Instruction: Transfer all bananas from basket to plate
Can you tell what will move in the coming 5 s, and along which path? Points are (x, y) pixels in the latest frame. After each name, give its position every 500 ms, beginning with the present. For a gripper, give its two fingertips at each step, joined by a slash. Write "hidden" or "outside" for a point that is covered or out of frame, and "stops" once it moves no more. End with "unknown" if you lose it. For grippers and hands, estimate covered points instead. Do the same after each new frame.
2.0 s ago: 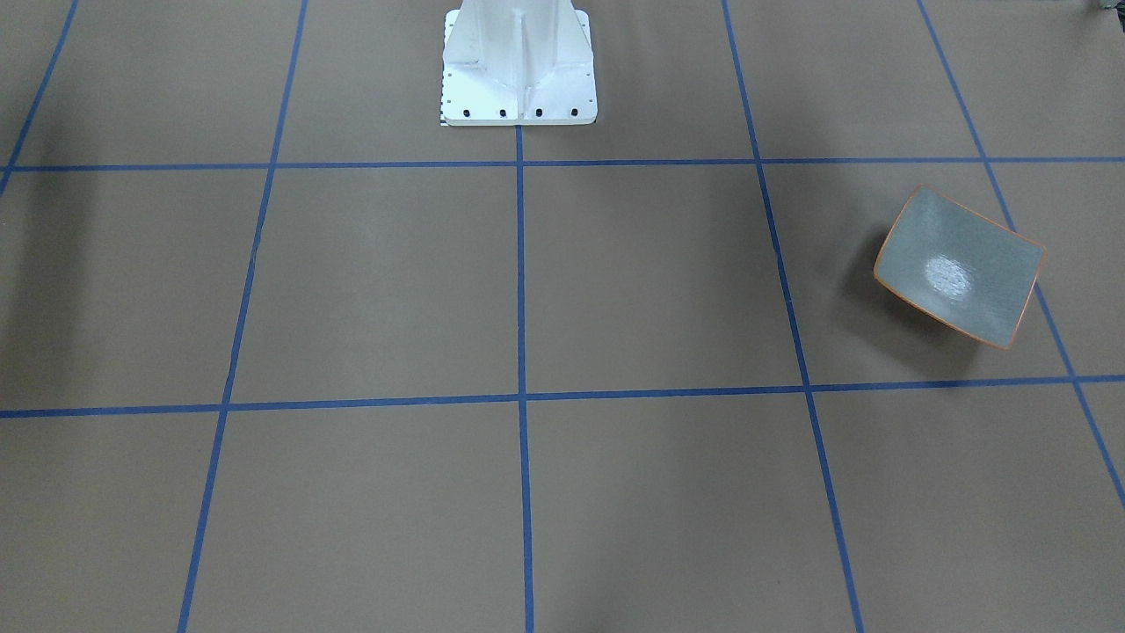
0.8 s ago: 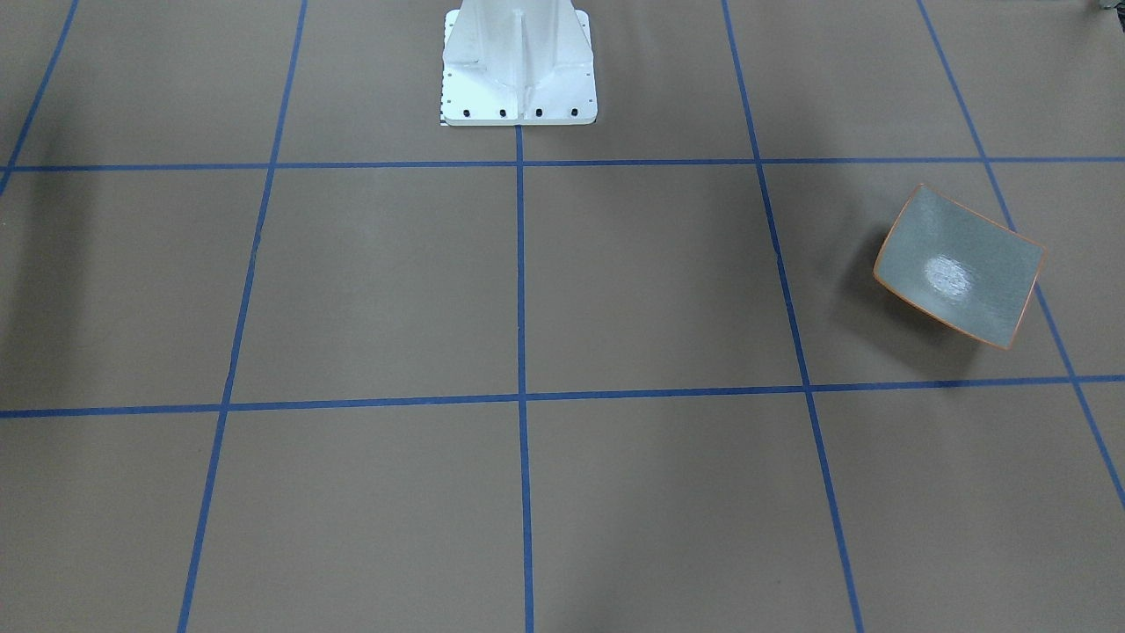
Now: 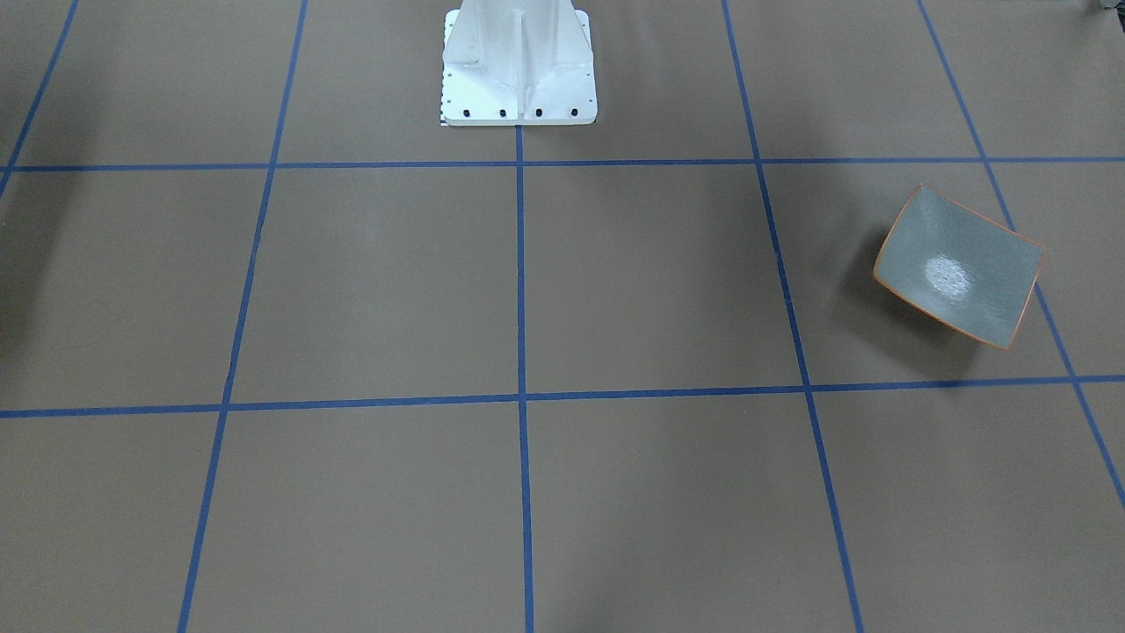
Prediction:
yellow banana: hidden hidden hidden hidden hidden hidden hidden hidden hidden (224, 349) (407, 301)
robot's left gripper: outside outside outside outside outside outside outside outside/(1102, 204) (995, 235)/(924, 190) (824, 202)/(764, 167) (726, 202)/(672, 190)
robot's right gripper: outside outside outside outside outside outside outside outside outside (226, 285)/(188, 309) (388, 254)/(360, 274)

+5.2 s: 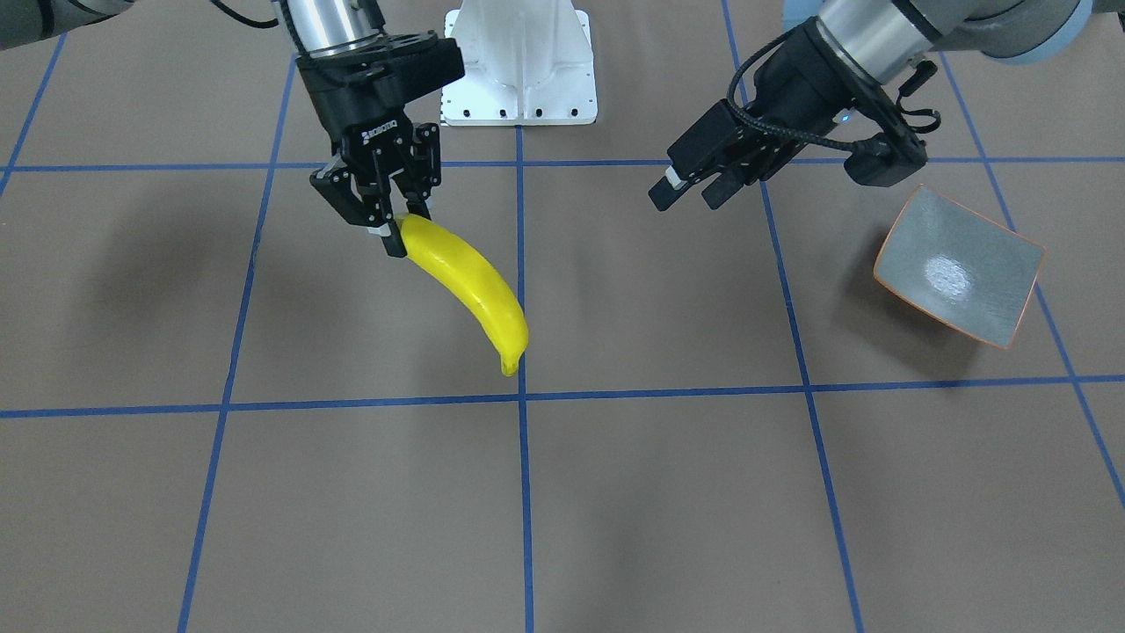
yellow banana: (471, 285) (536, 247) (559, 227) (574, 211) (579, 200) (584, 200) (589, 199) (602, 195) (636, 181) (671, 167) (733, 164)
robot's left gripper: (707, 204)/(657, 201) (657, 198)/(610, 209) (631, 199)/(583, 213) (622, 214)/(574, 231) (615, 218)/(573, 233) (600, 221)/(578, 228) (602, 217)/(580, 223) (629, 205)/(608, 210) (683, 184)/(663, 185) (700, 177)/(680, 177) (749, 177)/(729, 175)
robot's right gripper: (423, 241)/(398, 258) (486, 211)/(465, 224) (512, 190)/(493, 201) (520, 177)/(502, 188) (523, 170)/(505, 181) (524, 166)/(505, 177) (536, 144)/(489, 169) (457, 187)/(382, 227) (276, 301)/(179, 346) (157, 330)/(48, 379) outside

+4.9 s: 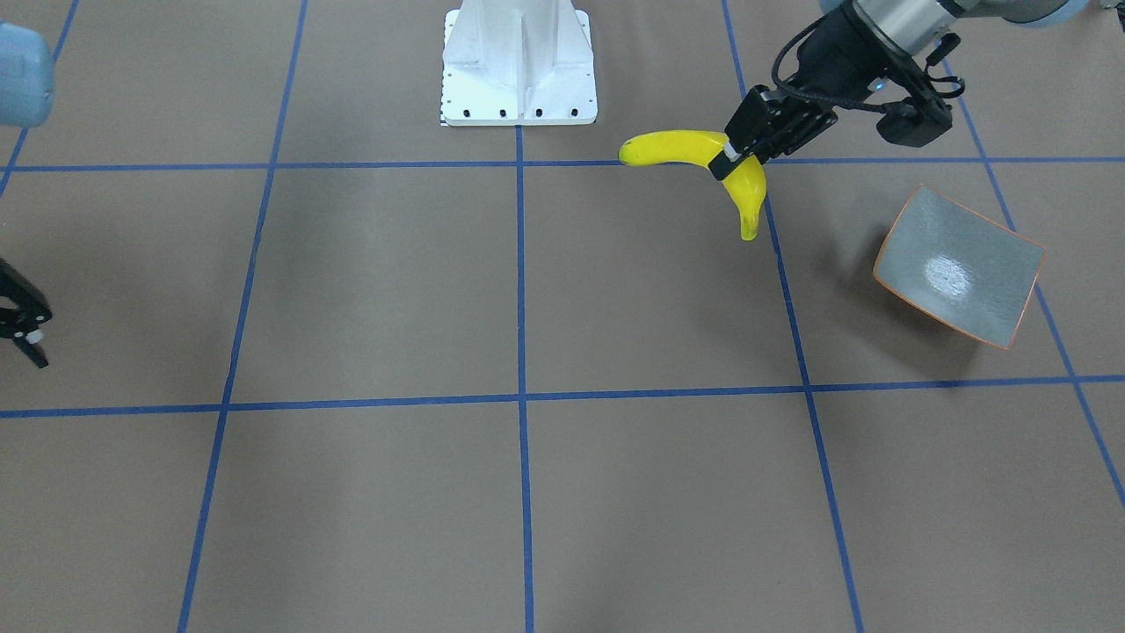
yellow banana: (710, 164) (820, 167) (901, 174) (956, 190) (985, 214) (988, 226) (992, 239) (994, 243) (996, 239) (983, 292) (973, 287)
robot's left gripper: (731, 176)/(711, 175) (839, 180)/(818, 176) (934, 180)/(912, 171) (981, 206)/(958, 196) (1003, 228)/(980, 218) (1011, 244)/(987, 235) (1013, 262)/(990, 253) (1015, 254)/(992, 245) (1016, 254)/(994, 246) (1019, 261)/(992, 251) (1026, 264)/(988, 250)
robot's right gripper: (41, 362)/outside outside outside outside outside outside stops

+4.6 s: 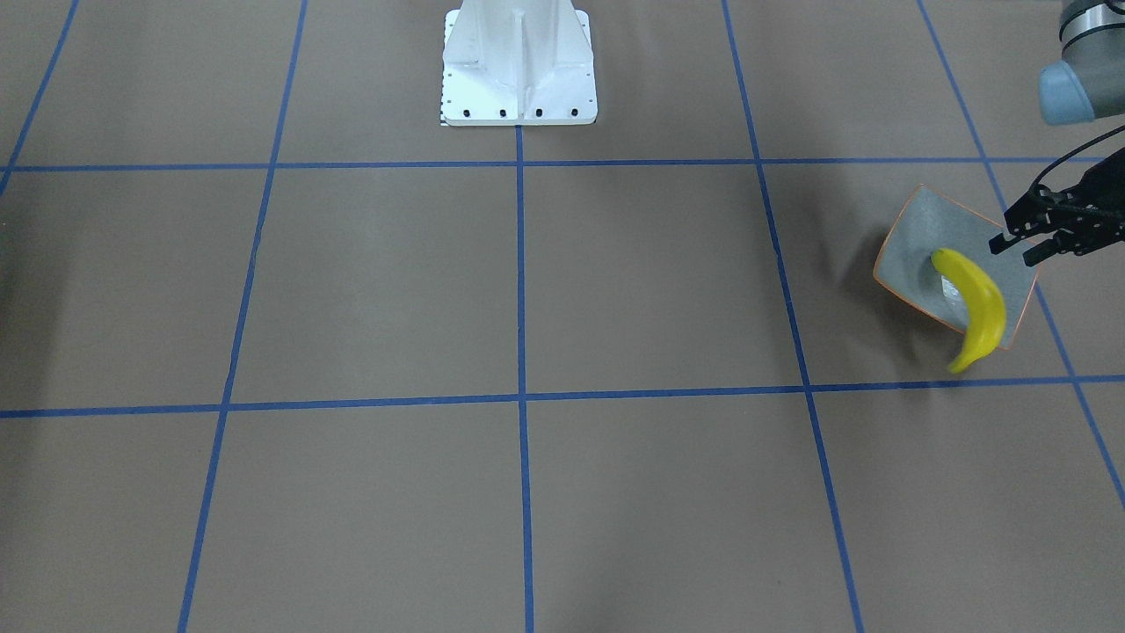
yellow banana: (979, 306) (972, 282) (967, 265) stops
robot's left gripper: (1022, 262)/(991, 250) (1027, 265)/(988, 250) (1032, 268)/(979, 245) (1024, 276)/(969, 249) stops

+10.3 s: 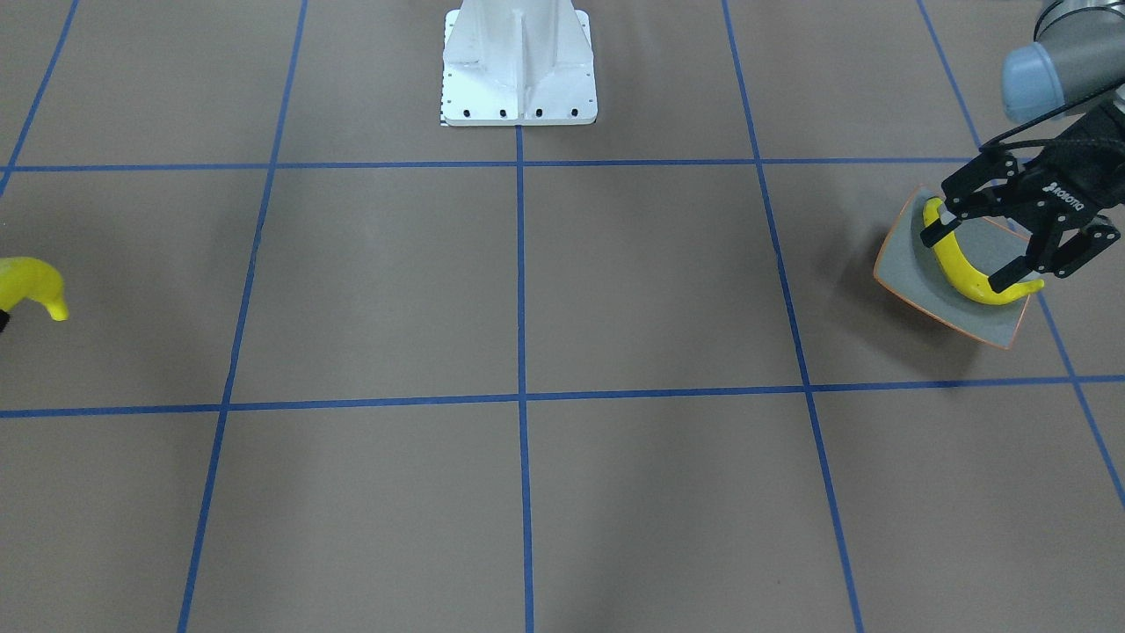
yellow banana: (7, 297) (174, 285) (287, 269) (393, 252) (492, 237) (517, 232) (542, 227) (566, 221) (570, 209) (575, 200) (580, 200)
robot's left gripper: (989, 286)/(925, 244) (899, 310)/(827, 261) (825, 287)/(751, 232) (767, 263)/(694, 207) (692, 239)/(622, 186) (650, 203)/(586, 146) (630, 193)/(571, 138) (625, 191)/(570, 139) (620, 190)/(571, 144) (606, 179)/(581, 155) (609, 179)/(583, 155)
robot's right gripper: outside (186, 304)/(149, 302) (332, 267)/(299, 259) (420, 248)/(387, 234) (513, 259)/(479, 240) (558, 269)/(523, 248) (584, 260)/(549, 239) (585, 242)/(550, 220) (589, 222)/(555, 201) (589, 218)/(554, 198) (603, 209)/(542, 178)

